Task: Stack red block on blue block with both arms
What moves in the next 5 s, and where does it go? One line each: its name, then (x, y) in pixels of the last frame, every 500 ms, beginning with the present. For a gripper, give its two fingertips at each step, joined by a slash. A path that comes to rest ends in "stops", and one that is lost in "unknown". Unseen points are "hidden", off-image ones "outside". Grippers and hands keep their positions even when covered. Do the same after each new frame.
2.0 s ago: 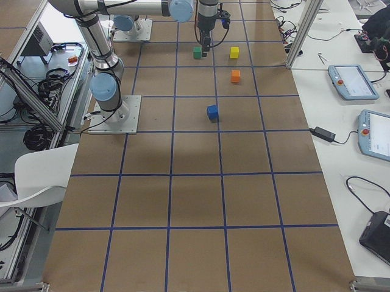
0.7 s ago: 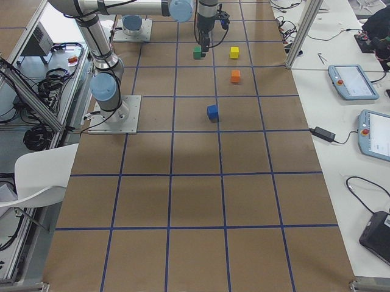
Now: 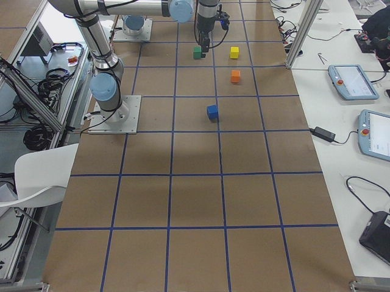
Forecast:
red block: hidden hidden hidden hidden hidden (212, 54) (215, 61) stops
robot's left gripper: (198, 17)/(199, 24) (197, 20)/(198, 25) (199, 20)/(199, 24) (206, 27)/(205, 32) (209, 43)/(208, 48) (213, 55)/(212, 60) (215, 62)/(214, 67) (219, 50)/(218, 58) (219, 21)/(217, 29) outside/(204, 3) outside
robot's right gripper: (200, 46)/(203, 57) (200, 46)/(203, 58) (200, 46)/(203, 58) (200, 46)/(203, 57) (200, 46)/(203, 58) (200, 46)/(203, 58) (200, 46)/(203, 58) (201, 46)/(203, 58) (205, 47)/(207, 58) (210, 46)/(211, 58) (216, 47)/(216, 59)

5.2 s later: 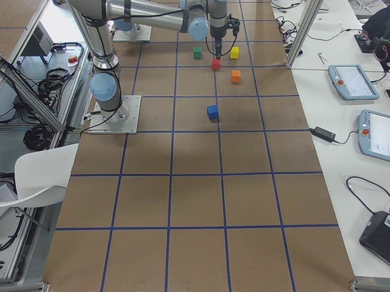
red block: (216, 63) (216, 63) (216, 63) (216, 63) (216, 63) (216, 63) (216, 64) (217, 65) (217, 67) (216, 80) (215, 92)
robot's right gripper: (218, 47)/(218, 59) (221, 48)/(221, 58) (220, 52)/(219, 62) (218, 56)/(218, 66) (216, 57)/(216, 67) (217, 59)/(216, 68) (218, 58)/(217, 64) (220, 55)/(219, 62) (219, 63)/(219, 70) (217, 72)/(218, 79) (217, 93)/(220, 101)

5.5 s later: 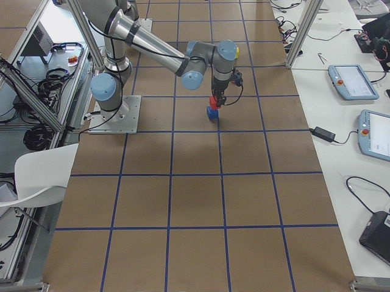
robot's right gripper: (215, 99)/(218, 106) (214, 101)/(217, 108) (213, 102)/(216, 109) (213, 102)/(216, 109) (212, 102)/(215, 110) (211, 100)/(215, 111) (216, 89)/(221, 102) (218, 65)/(223, 79) (216, 51)/(220, 63) (211, 46)/(214, 58) (207, 42)/(210, 54)

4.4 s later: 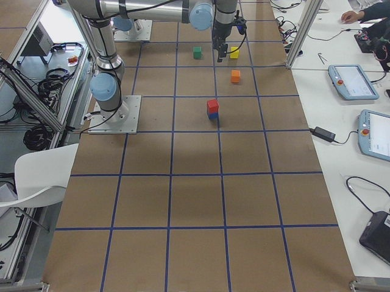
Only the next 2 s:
robot's right gripper: (213, 47)/(217, 59) (208, 43)/(210, 54) stops

